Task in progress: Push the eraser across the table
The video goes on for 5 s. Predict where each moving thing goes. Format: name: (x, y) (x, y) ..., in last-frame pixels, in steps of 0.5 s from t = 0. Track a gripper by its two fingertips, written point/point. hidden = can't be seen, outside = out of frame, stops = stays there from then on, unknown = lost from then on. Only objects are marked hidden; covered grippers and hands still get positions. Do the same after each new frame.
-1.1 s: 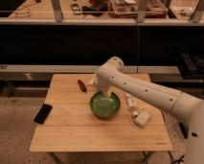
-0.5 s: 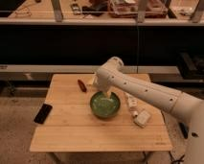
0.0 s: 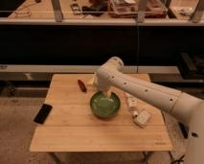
robot's right gripper: (106, 95)/(88, 85) (106, 95)/(88, 85) (106, 95)/(88, 85) (92, 91)/(71, 83) (51, 95)/(25, 92) (49, 95)/(24, 92) (32, 96)/(23, 93) (31, 100)/(30, 99) (31, 105)/(29, 104) (32, 109)/(30, 109) (36, 111)/(35, 110)

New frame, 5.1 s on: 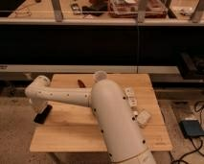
black rectangular eraser: (43, 114) (45, 114) (47, 115) (51, 116) (55, 116) (60, 117) (65, 118) (71, 122) (76, 125) (84, 130) (93, 135)
robot's right gripper: (37, 111)/(36, 110) (39, 111)/(38, 111) (43, 113)/(41, 113) (48, 113)/(46, 113) (54, 115)/(53, 114) (58, 116)/(57, 115) (64, 117)/(63, 116) (69, 120)/(68, 119) (74, 123)/(73, 123) (83, 128)/(82, 128) (92, 132)/(91, 131)

